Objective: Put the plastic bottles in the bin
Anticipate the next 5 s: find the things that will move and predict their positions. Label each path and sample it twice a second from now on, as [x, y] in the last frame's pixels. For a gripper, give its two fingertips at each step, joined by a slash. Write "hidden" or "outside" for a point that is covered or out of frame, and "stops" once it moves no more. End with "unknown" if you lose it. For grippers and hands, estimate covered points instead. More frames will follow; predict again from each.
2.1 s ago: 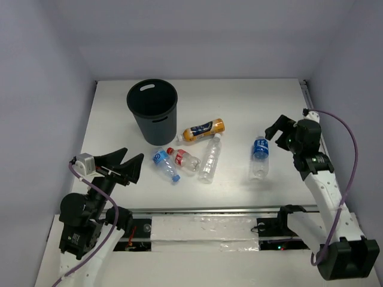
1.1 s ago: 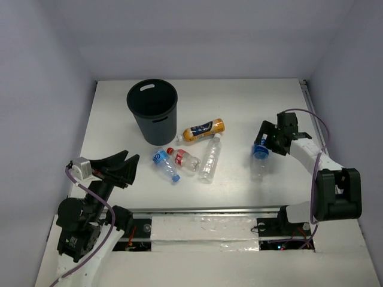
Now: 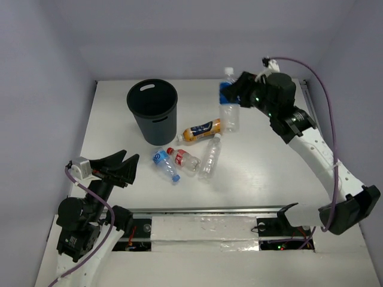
blue-label bottle with white cap: [229, 102] [165, 68] [153, 77] [153, 98] [153, 112] stops
small bottle with blue cap: [166, 165] [166, 165] [166, 165] [166, 165] [166, 165] [166, 165] [165, 165] [164, 165] [164, 164] [167, 161] [181, 135]
left gripper: [126, 151]/[139, 154] [125, 150]/[138, 152] [123, 149]/[138, 150] [130, 145]/[148, 148] [136, 141]/[158, 150] [145, 143]/[164, 156] [152, 145]/[167, 160] [154, 144]/[168, 160] [153, 142]/[167, 157] [153, 137]/[169, 151] [165, 114]/[182, 122]
right gripper: [221, 91]/[232, 100] [157, 58]/[166, 71] [144, 68]/[152, 81] [158, 78]/[167, 95] [190, 93]/[200, 112] [201, 127]/[211, 142] [196, 135]/[207, 149] [194, 138]/[205, 151] [197, 137]/[207, 151] [205, 134]/[214, 149] [221, 126]/[229, 142]

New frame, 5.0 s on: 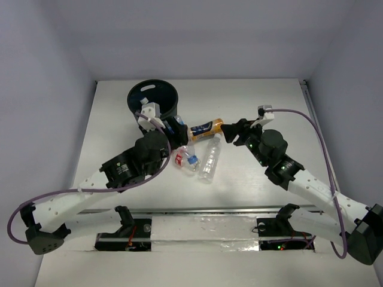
small bottle with blue cap: [184, 140] [155, 96] [144, 91] hidden hidden hidden hidden hidden hidden hidden hidden
clear unlabeled bottle: [210, 159] [210, 159] [210, 159] [210, 159] [210, 159] [210, 159] [210, 159] [211, 161] [219, 166] [225, 148] [217, 123]
left gripper: [169, 118]/[186, 128] [131, 80]/[145, 72] [126, 80]/[145, 76] [122, 82]/[158, 72] [137, 105]/[169, 99] [170, 151]/[187, 157] [164, 157]/[180, 150] [167, 157]/[179, 148] [167, 156]/[179, 146] [167, 154]/[177, 144] [167, 151]/[178, 142]
right gripper: [221, 126]/[229, 142] [221, 126]/[229, 143] [221, 127]/[229, 143] [222, 127]/[230, 143] [219, 135]/[229, 148] [212, 149]/[224, 154] [208, 146]/[219, 150] [210, 146]/[220, 151] [218, 147]/[228, 154] [221, 136]/[231, 146] [213, 110]/[224, 123]

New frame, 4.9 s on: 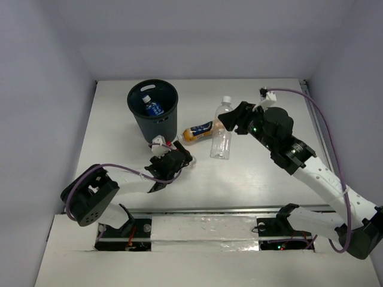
clear unlabeled bottle: [223, 129] [196, 99] [166, 66] [153, 81] [153, 92] [153, 96] [153, 97] [153, 97] [156, 97] [157, 98] [160, 97]
red-label cola bottle: [181, 153] [177, 154] [178, 157] [178, 155] [178, 155] [176, 156] [170, 151] [156, 116] [142, 94] [142, 97] [145, 101]
left gripper: [168, 151]/[178, 142] [166, 150]/[175, 142] [164, 150]/[174, 142] [165, 148]/[174, 141] [165, 148]/[174, 139] [162, 149]/[171, 141] [156, 143]/[165, 136] [141, 111]/[152, 104] [120, 89]/[146, 73] [126, 92]/[143, 83] [129, 97]/[146, 90]
right gripper: [219, 117]/[230, 130] [191, 86]/[200, 99] [162, 53]/[172, 69] [146, 69]/[154, 83] [145, 81]/[152, 96] [151, 83]/[158, 99] [169, 86]/[177, 103] [196, 113]/[204, 129] [211, 129]/[220, 146] [210, 131]/[219, 149] [209, 132]/[218, 150]

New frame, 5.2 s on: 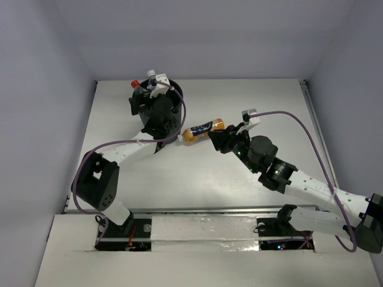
red-label cola bottle: [147, 102] [152, 111] [157, 120] stops
orange bottle: [202, 130] [202, 130] [202, 130] [202, 130] [203, 133] [203, 137] [201, 137] [201, 138] [199, 137] [205, 141] [213, 143]
left gripper: [130, 99]/[148, 92] [122, 93]/[143, 84] [116, 97]/[141, 89] [126, 133]/[149, 135] [129, 140]/[150, 141] [133, 142]/[148, 144] [133, 142]/[147, 144] [133, 142]/[148, 144] [134, 142]/[149, 144] stops
right gripper: [208, 133]/[217, 150] [208, 133]/[217, 149] [208, 131]/[217, 145] [206, 124]/[218, 131] [210, 122]/[223, 131] [208, 123]/[224, 134] [210, 120]/[223, 128] [204, 126]/[218, 137] [200, 129]/[213, 141] [203, 133]/[215, 143] [211, 135]/[222, 143]

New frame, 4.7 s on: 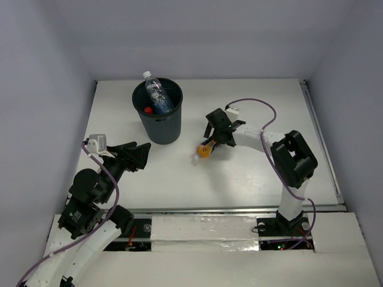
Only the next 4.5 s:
orange bottle: [210, 143] [215, 143] [218, 132] [188, 84] [170, 74] [160, 83] [156, 91] hidden [159, 107] [159, 107]
left gripper: [135, 142]/[150, 143] [137, 142]/[152, 143] [136, 142]/[151, 143] [122, 144]/[136, 143] [118, 144]/[131, 143] [116, 144]/[130, 143] [116, 144]/[130, 143] [116, 144]/[129, 142] stops
right gripper: [205, 136]/[218, 145] [214, 133]/[225, 142] [219, 121]/[230, 131] [186, 69]/[197, 88] [162, 52]/[190, 56] [149, 77]/[170, 72] [137, 92]/[163, 86] [135, 87]/[173, 79] [149, 88]/[171, 92] [223, 110]/[239, 113]

